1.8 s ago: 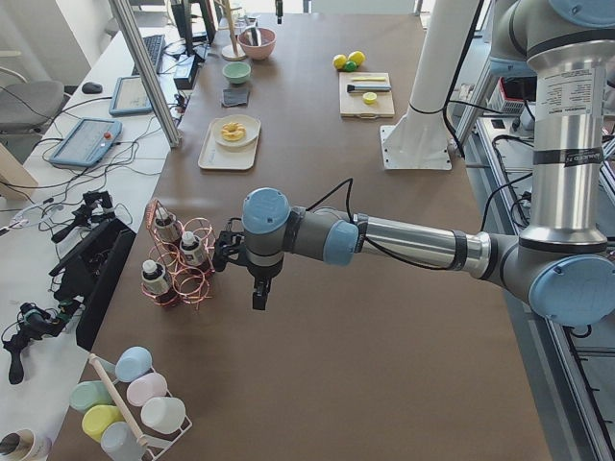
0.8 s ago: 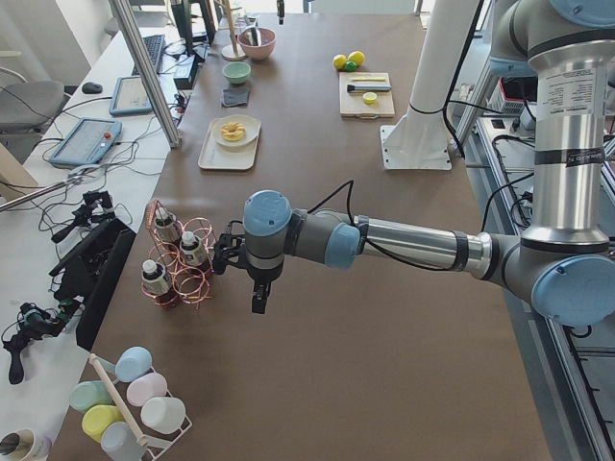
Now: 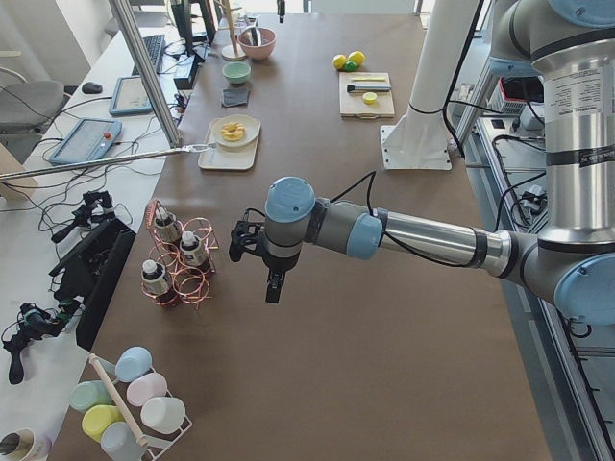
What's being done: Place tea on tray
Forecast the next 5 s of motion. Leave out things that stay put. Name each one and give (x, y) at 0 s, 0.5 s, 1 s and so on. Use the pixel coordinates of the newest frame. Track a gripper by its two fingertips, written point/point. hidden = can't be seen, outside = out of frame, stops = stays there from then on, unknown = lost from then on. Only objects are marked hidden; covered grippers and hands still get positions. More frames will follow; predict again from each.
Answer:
cream plate with pastry: (235, 131) (235, 131) (235, 131) (234, 132) (230, 137) (227, 141) (227, 140) (229, 136) stops
robot's left gripper: (272, 298)/(279, 266) (272, 294)/(279, 263) (265, 293)/(273, 261) (253, 287)/(262, 257) (236, 272)/(242, 242) (233, 257)/(237, 228) (228, 248)/(231, 221) (216, 244)/(219, 218) (200, 245)/(205, 221) (196, 249)/(201, 227) (192, 250)/(197, 229)

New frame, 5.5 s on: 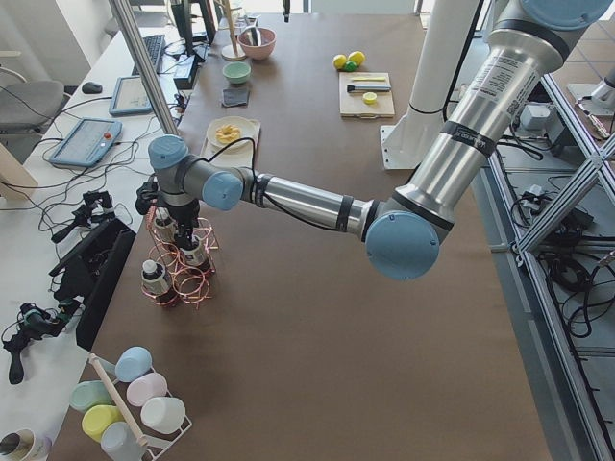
tea bottle with white cap: (195, 254) (195, 254) (195, 253) (194, 251) (191, 235) (206, 209) (225, 182) (244, 154) (265, 133) (286, 113) (299, 112)
robot's left gripper: (190, 249)/(195, 228) (189, 247)/(194, 230) (188, 247)/(192, 232) (186, 242)/(189, 233) (183, 226)/(185, 216) (191, 192)/(193, 182) (209, 164)/(210, 155) (241, 134)/(241, 125) (272, 112)/(270, 105) (290, 95)/(286, 88) (304, 89)/(298, 85)
robot's right gripper: (284, 23)/(283, 16) (285, 23)/(284, 17) (286, 23)/(285, 17) (286, 23)/(285, 17) (286, 23)/(285, 17) (286, 23)/(285, 17) (286, 23)/(284, 17) (282, 24)/(281, 18) (278, 26)/(279, 22) (275, 30)/(276, 25) (276, 33)/(277, 27)

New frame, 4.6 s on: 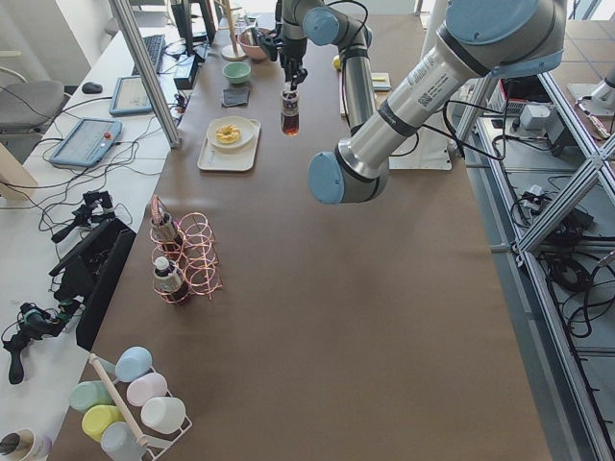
tea bottle with white cap: (289, 109) (301, 113) (313, 116) (314, 122) (313, 126) stops
robot's left gripper: (292, 92)/(287, 86) (307, 91)/(301, 87) (318, 97)/(313, 94) (317, 104)/(312, 100) (315, 108)/(310, 104) (316, 109)/(311, 105) (319, 109)/(309, 100) (319, 104)/(308, 92) (303, 118)/(296, 104) (271, 150)/(272, 135) (240, 193)/(249, 176)
robot's right gripper: (275, 31)/(276, 25) (276, 34)/(277, 28) (277, 36)/(278, 30) (277, 37)/(278, 31) (277, 37)/(279, 30) (277, 37)/(278, 30) (276, 36)/(277, 30) (272, 39)/(273, 34) (271, 57)/(277, 52) (292, 78)/(300, 72) (316, 97)/(324, 89)

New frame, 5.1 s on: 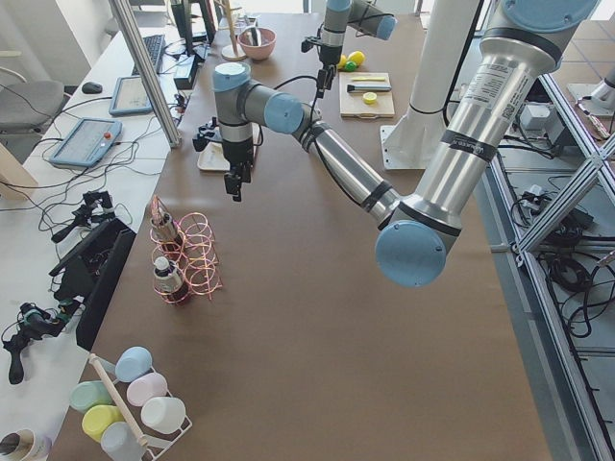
tea bottle with white cap: (313, 128) (313, 128) (313, 128) (313, 128) (313, 128) (313, 128) (313, 128) (311, 126) (300, 119) (280, 111) (246, 122)
robot's left gripper: (237, 202)/(246, 185) (237, 242)/(248, 221) (246, 269)/(257, 246) (250, 272)/(261, 248) stops
robot's right gripper: (319, 99)/(326, 91) (319, 104)/(323, 94) (313, 109)/(314, 99) (309, 110)/(309, 101) (307, 110)/(308, 101) (313, 112)/(313, 104) (310, 109)/(310, 103) (311, 110)/(311, 104) (300, 98)/(300, 94) (276, 89)/(277, 85) (237, 102)/(239, 98)

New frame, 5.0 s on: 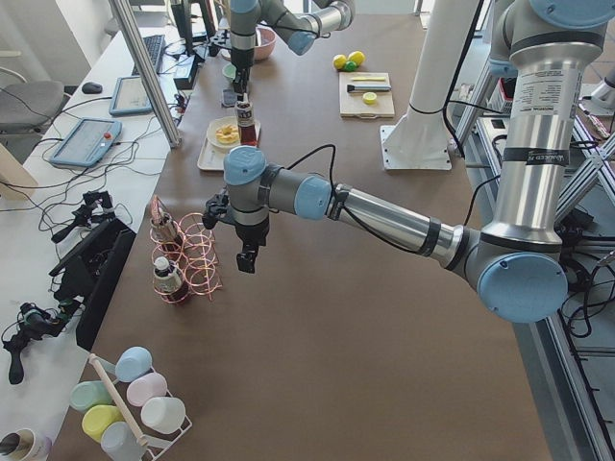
tea bottle with white cap: (246, 122) (234, 129) (224, 136) (223, 138) (222, 140) stops
robot's left gripper: (251, 272)/(262, 247) (251, 275)/(261, 249) (251, 275)/(261, 250) (251, 275)/(261, 250) (251, 275)/(261, 250) (251, 275)/(261, 249) (251, 275)/(261, 249) (251, 277)/(261, 251) (253, 284)/(263, 255) (257, 292)/(268, 262) (257, 297)/(269, 267)
robot's right gripper: (238, 102)/(241, 97) (217, 113)/(220, 108) (217, 118)/(220, 113) (216, 119)/(219, 114) (215, 121)/(218, 116) (212, 121)/(219, 109) (209, 99)/(216, 87) (220, 66)/(223, 56) (235, 32)/(233, 21) (255, 9)/outside outside

